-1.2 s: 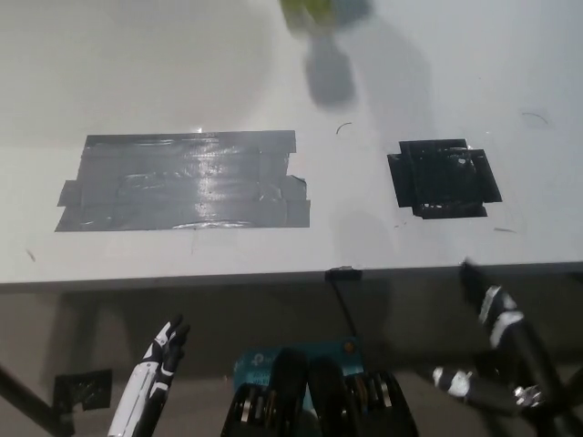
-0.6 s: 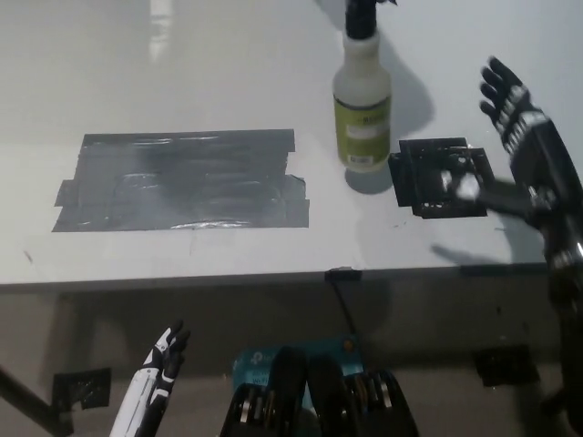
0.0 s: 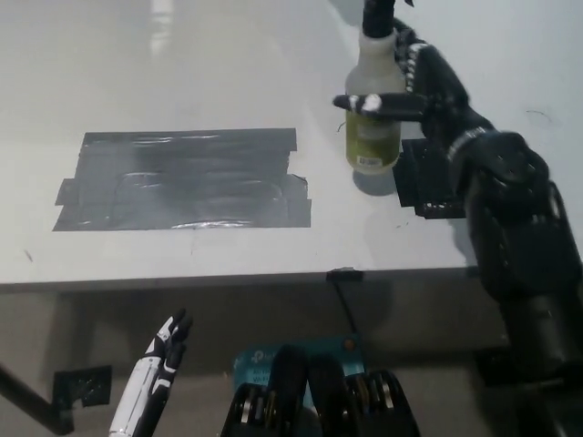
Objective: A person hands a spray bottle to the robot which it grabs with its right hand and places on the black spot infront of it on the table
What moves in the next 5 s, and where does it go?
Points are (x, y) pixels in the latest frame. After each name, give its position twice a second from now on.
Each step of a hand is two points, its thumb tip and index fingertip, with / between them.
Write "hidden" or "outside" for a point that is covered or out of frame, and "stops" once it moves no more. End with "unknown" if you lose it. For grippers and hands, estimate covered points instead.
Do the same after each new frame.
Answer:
spray bottle with green label: (375, 90) (350, 86) (348, 85) (344, 73) (390, 77) (444, 90) (473, 112) (479, 107) (486, 84) (476, 81) (469, 97)
left robot hand: (172, 324)/(183, 310) (174, 308)/(184, 294) (174, 308)/(184, 293) (173, 307)/(183, 292) (172, 310)/(182, 296) (171, 314)/(181, 301) stops
right robot hand: (333, 101)/(394, 19) (303, 117)/(366, 48) (302, 122)/(364, 55) (300, 101)/(363, 59) (347, 87)/(410, 71) (402, 85)/(465, 91) (432, 107)/(494, 122) (437, 99)/(502, 118) (442, 72)/(515, 89) (429, 70)/(508, 75) (424, 82)/(506, 81)

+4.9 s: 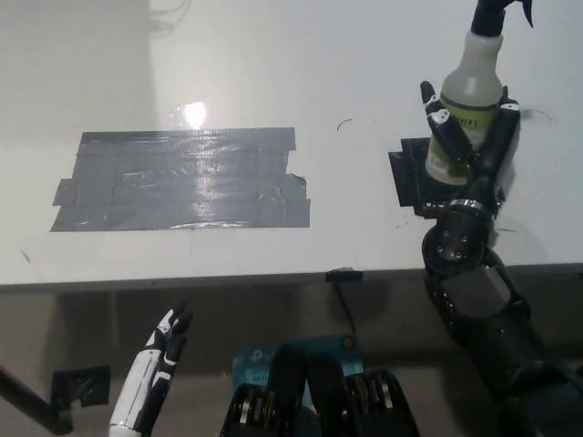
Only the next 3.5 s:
spray bottle with green label: (471, 92) (462, 118) (451, 115) (454, 117) (460, 120) (458, 121) stops
left robot hand: (171, 316)/(182, 302) (179, 322)/(191, 309) (179, 321)/(190, 308) (176, 319)/(187, 305) (174, 313)/(184, 300) (165, 308)/(175, 294) (151, 310)/(162, 295) (148, 315)/(159, 301)
right robot hand: (424, 82)/(505, 86) (420, 82)/(513, 59) (392, 117)/(487, 63) (413, 148)/(505, 77) (452, 184)/(552, 100) (445, 282)/(540, 185) (412, 397)/(491, 291) (414, 408)/(487, 306)

